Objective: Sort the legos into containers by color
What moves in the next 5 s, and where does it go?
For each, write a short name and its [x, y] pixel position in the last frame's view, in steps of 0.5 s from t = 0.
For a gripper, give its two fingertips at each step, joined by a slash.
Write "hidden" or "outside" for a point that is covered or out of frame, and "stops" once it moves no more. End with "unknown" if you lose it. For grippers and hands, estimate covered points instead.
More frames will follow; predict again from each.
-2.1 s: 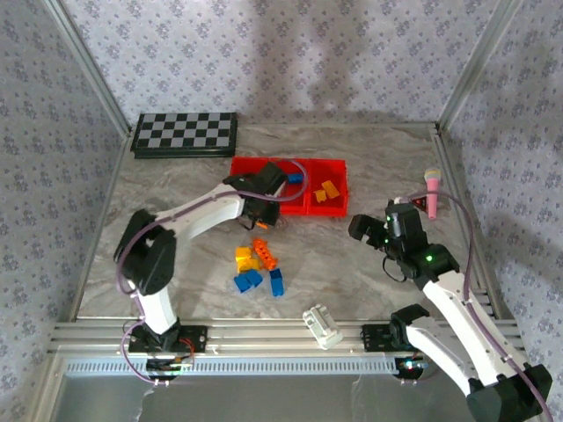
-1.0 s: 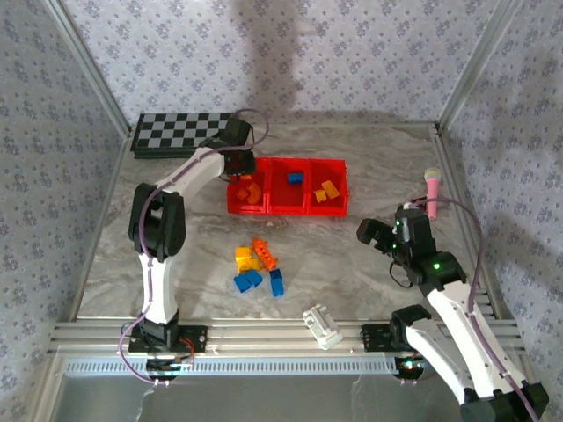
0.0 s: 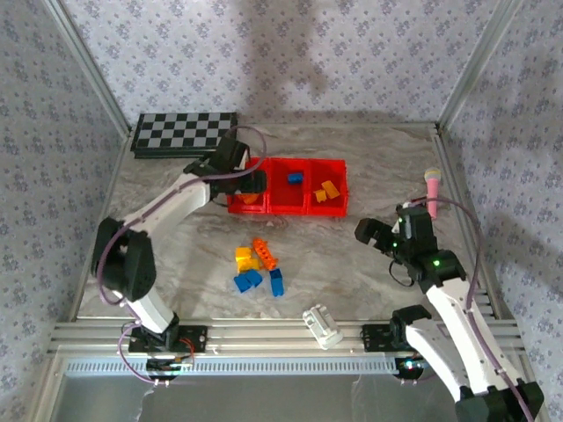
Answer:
long orange brick: [264, 253] [264, 253] [264, 253] [265, 253] [271, 252] [274, 251] [274, 251] [274, 251] [256, 226] [246, 205] [250, 198]
robot's left gripper: [233, 183]/[259, 182] [249, 238]/[273, 236] [252, 243]/[275, 237] [256, 252]/[276, 247] [264, 248]/[282, 244] [267, 240]/[287, 238] [266, 246]/[284, 247] [272, 246]/[279, 247] [260, 228]/[267, 229] [228, 178]/[235, 178] [241, 181]/[247, 181]
robot's right gripper: [362, 228]/[390, 241] [355, 227]/[382, 240] [356, 232]/[383, 244] [356, 234]/[383, 246] [356, 234]/[383, 247] [358, 235]/[385, 248] [358, 235]/[385, 248] [358, 235]/[385, 248] [361, 234]/[388, 247] [366, 235]/[392, 250] [374, 233]/[400, 250]

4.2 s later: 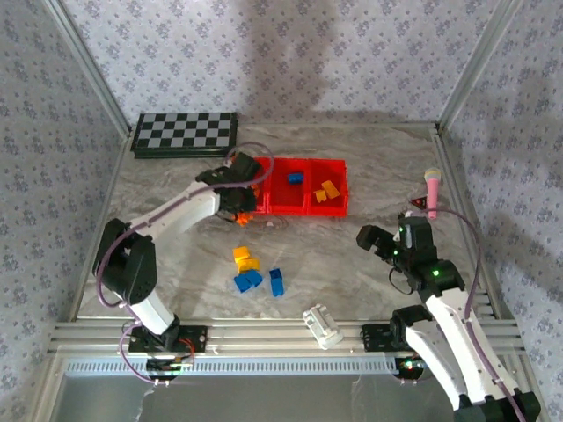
long orange brick: [244, 209] [248, 202] [252, 196] [256, 189] hidden [257, 188] stops
robot's left gripper: [238, 205]/[245, 204] [237, 174]/[244, 174] [241, 182]/[249, 182] [239, 180]/[256, 180] [246, 209]/[270, 212] [250, 265]/[276, 265] [263, 281]/[289, 280] [266, 283]/[299, 281] [268, 285]/[297, 283] [271, 286]/[290, 285] [273, 285]/[283, 284]
robot's right gripper: [363, 234]/[390, 248] [368, 235]/[395, 250] [377, 234]/[402, 251] [373, 234]/[398, 252] [370, 236]/[394, 253] [368, 240]/[391, 257] [367, 241]/[390, 258] stops

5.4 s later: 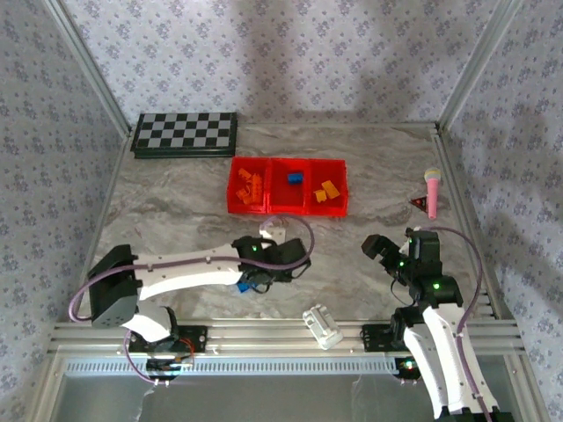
robot's left gripper: [270, 265]/[280, 265] [256, 182]/[267, 182] [280, 167]/[290, 168] [278, 178]/[296, 180] [262, 181]/[293, 186] [257, 227]/[288, 234] [259, 263]/[290, 269] [265, 267]/[294, 270] [269, 269]/[292, 269] [272, 268]/[288, 268] [271, 266]/[285, 266]

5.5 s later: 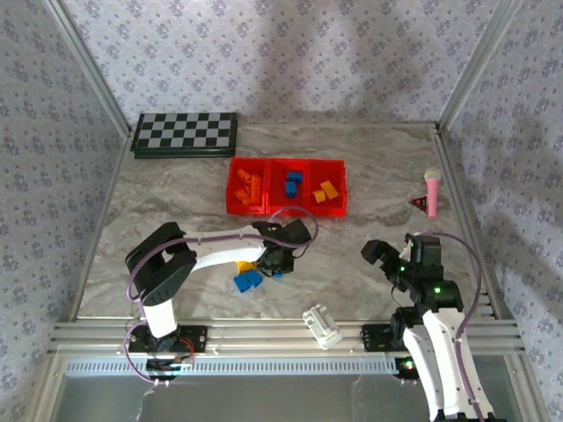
small blue brick: [276, 271] [273, 247] [276, 206] [285, 184] [279, 194] hidden [279, 194] stops
robot's left gripper: [272, 264]/[281, 265] [266, 249]/[274, 249] [274, 181]/[283, 181] [279, 178]/[289, 179] [270, 178]/[293, 180] [247, 191]/[279, 194] [214, 250]/[246, 246] [221, 255]/[250, 249] [229, 254]/[251, 250] [231, 253]/[248, 250] [233, 252]/[245, 250]

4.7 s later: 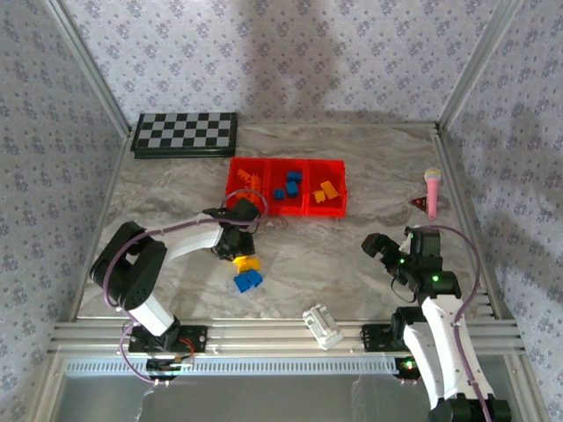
small yellow brick: [240, 255] [240, 253] [277, 195] [298, 196] [319, 198] [327, 199] hidden hidden [327, 200] stops
robot's left gripper: [231, 253]/[246, 250] [234, 250]/[246, 249] [270, 191]/[282, 190] [309, 177]/[321, 178] [319, 189]/[331, 191] [320, 195]/[335, 199] [313, 193]/[339, 201] [284, 192]/[313, 200] [234, 230]/[261, 238] [222, 262]/[241, 262] [226, 276]/[247, 272]

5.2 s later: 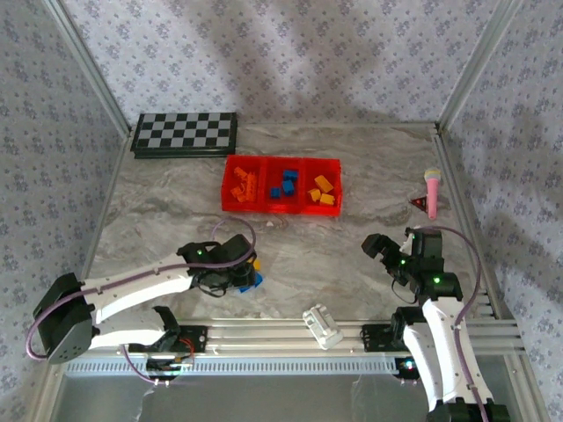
blue brick: [242, 283] hidden hidden [242, 283] [241, 283] [241, 283] [243, 283] [243, 284] hidden hidden [225, 284]
robot's left gripper: [227, 280]/[248, 277] [225, 286]/[246, 284] [230, 285]/[251, 283] [224, 282]/[245, 278] [230, 271]/[253, 268] [222, 275]/[246, 271] [227, 277]/[250, 273] [233, 283]/[257, 282] [218, 289]/[242, 286] [212, 286]/[235, 282] [215, 286]/[231, 283]

